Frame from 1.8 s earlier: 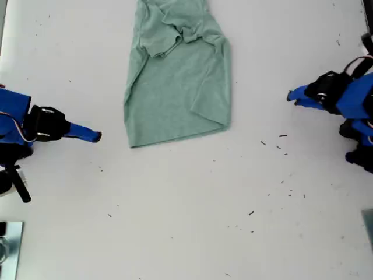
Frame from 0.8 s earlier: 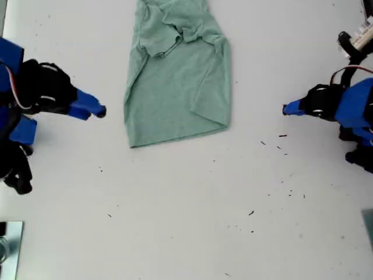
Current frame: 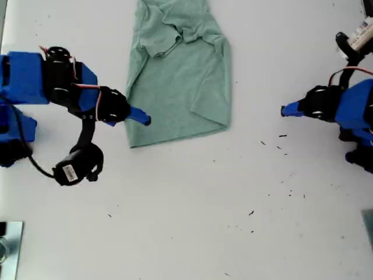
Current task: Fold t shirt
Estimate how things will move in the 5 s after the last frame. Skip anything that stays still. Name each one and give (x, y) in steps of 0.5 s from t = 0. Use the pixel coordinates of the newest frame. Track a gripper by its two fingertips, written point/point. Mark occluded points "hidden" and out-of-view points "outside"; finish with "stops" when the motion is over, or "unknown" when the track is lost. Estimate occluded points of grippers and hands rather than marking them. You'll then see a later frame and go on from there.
green t-shirt: (176, 71) (172, 72) (171, 77) (169, 82) (168, 85) (168, 85) (168, 85) (168, 85) (168, 85) (168, 85) (170, 93)
robot's left gripper: (129, 125)/(107, 124) (132, 128)/(132, 128) (129, 147)/(129, 147) (161, 128)/(161, 128) (193, 164)/(180, 155) (157, 131)/(145, 126) (97, 135)/(97, 135) (118, 138)/(103, 137) (166, 151)/(144, 145) (157, 147)/(137, 143) (167, 151)/(166, 151)
robot's right gripper: (287, 113)/(286, 112) (289, 114)/(287, 114) (290, 115)/(288, 115) (290, 115)/(288, 115) (289, 117)/(288, 116) (289, 117)/(288, 116) (291, 117)/(289, 117) (270, 116)/(259, 117) (227, 124)/(208, 130) (209, 131)/(192, 138) (205, 138)/(201, 139)

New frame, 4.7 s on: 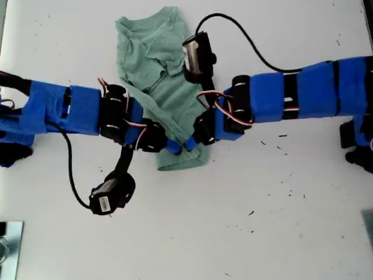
green t-shirt: (168, 85) (171, 96) (180, 129) (179, 132) (181, 134) (184, 139) (184, 142) (185, 146) (184, 156) (183, 170) (178, 167)
robot's left gripper: (160, 149)/(140, 145) (177, 157)/(176, 157) (176, 219)/(176, 219) (175, 208)/(175, 208) (177, 199)/(177, 199) (175, 237)/(160, 226) (189, 221)/(174, 213) (195, 215)/(181, 208) (189, 212)/(188, 212) (189, 244)/(189, 244) (186, 244)/(186, 243)
robot's right gripper: (206, 133)/(191, 140) (207, 138)/(204, 140) (220, 174)/(218, 176) (203, 142)/(201, 144) (207, 153)/(204, 154) (229, 183)/(227, 184) (230, 187)/(228, 188) (223, 192)/(221, 193) (217, 195)/(216, 196) (219, 206)/(218, 208) (205, 187)/(203, 189)

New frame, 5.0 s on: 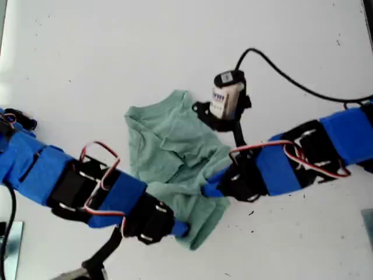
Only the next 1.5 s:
green t-shirt: (178, 167) (171, 144) (168, 137) (167, 137)
robot's left gripper: (186, 244)/(186, 243) (176, 154)/(173, 154) (102, 97)/(99, 105) (103, 134)/(98, 137)
robot's right gripper: (205, 187)/(203, 189) (175, 115)/(169, 119) (272, 27)/(258, 21) (281, 92)/(269, 87)

